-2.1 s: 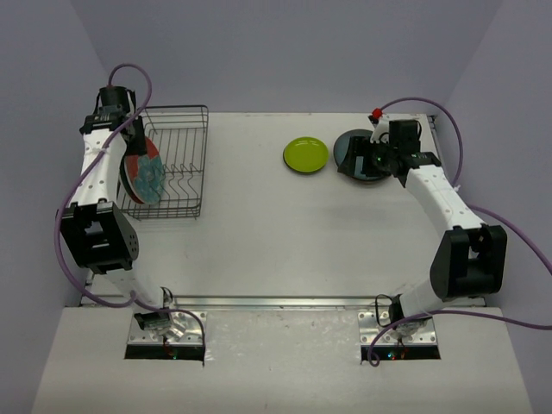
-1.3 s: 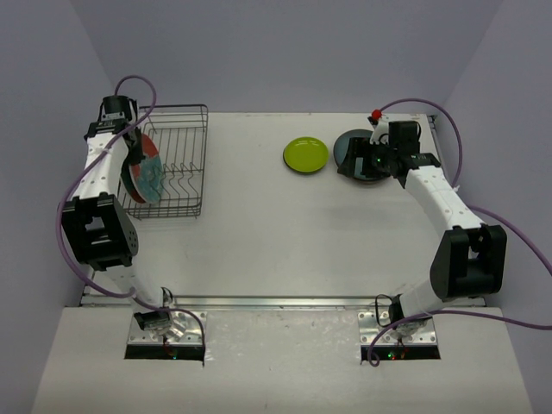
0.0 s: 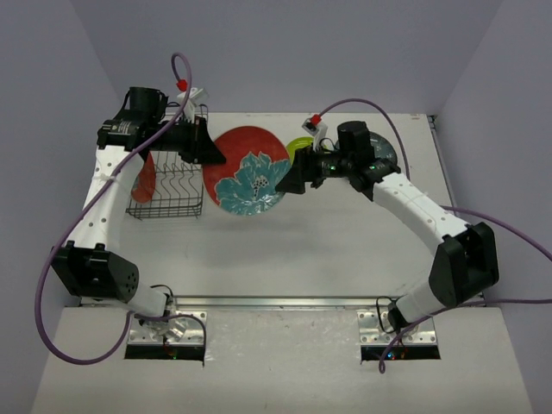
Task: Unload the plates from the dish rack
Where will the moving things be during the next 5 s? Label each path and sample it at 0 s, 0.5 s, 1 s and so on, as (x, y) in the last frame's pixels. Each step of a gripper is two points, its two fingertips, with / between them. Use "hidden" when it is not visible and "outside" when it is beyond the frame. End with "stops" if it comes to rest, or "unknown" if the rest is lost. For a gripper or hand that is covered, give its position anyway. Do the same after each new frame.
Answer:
red and teal floral plate: (247, 171) (246, 172) (286, 165) (326, 159) (363, 153) (368, 157) stops
robot's left gripper: (224, 158)/(225, 158) (221, 157)/(227, 161) (205, 145)/(227, 152) (199, 147)/(223, 153) (196, 146)/(221, 153) (192, 147)/(218, 153) (183, 145)/(211, 150) (104, 120)/(125, 118) (113, 153)/(131, 153) (129, 168)/(132, 168) (131, 167)/(134, 167)
robot's right gripper: (277, 187)/(289, 180) (271, 187)/(271, 187) (365, 165)/(366, 166) (367, 166)/(368, 167) (365, 151)/(368, 173) (371, 152)/(380, 178) (378, 159)/(395, 181) (337, 167)/(365, 164) (342, 169)/(370, 164) (339, 168)/(366, 163) (337, 171)/(363, 166)

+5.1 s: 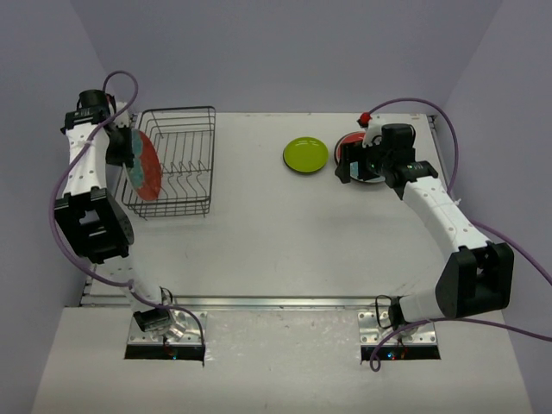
red and teal floral plate: (143, 165) (143, 142) (180, 163) (248, 190) (257, 197) (254, 202) (254, 202) (258, 198) (263, 194) (267, 190) (338, 156)
wire dish rack: (172, 162) (189, 167) stops
robot's left gripper: (129, 163)/(132, 163) (126, 138)/(130, 138) (152, 147)/(155, 147) (242, 177)/(243, 178) (246, 184)/(247, 185) (244, 190)/(245, 192) (244, 191)/(245, 193) (244, 193)/(245, 195) (247, 188)/(248, 189) (243, 166)/(254, 177) (214, 138)/(240, 150)
robot's right gripper: (336, 171)/(363, 165) (335, 168)/(361, 162) (330, 169)/(355, 163) (296, 180)/(313, 165) (289, 185)/(301, 174) (307, 170)/(315, 162) (281, 203)/(285, 192) (283, 185)/(289, 173) (281, 192)/(286, 182) (287, 195)/(287, 195) (349, 161)/(350, 162)

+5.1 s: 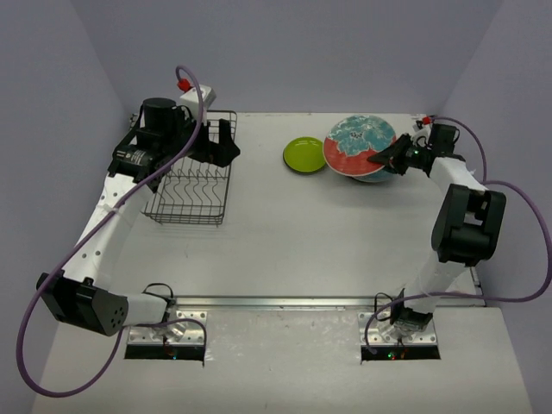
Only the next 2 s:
red and teal floral plate: (360, 146) (369, 148) (367, 154) stops
robot's left gripper: (212, 139)/(239, 151) (210, 142)/(238, 153) (202, 143)/(232, 153) (197, 144)/(227, 153) (198, 156)/(227, 166)
robot's right gripper: (368, 159)/(369, 161) (375, 162)/(375, 164) (373, 151)/(375, 175) (384, 155)/(395, 180) (374, 175)/(394, 192)

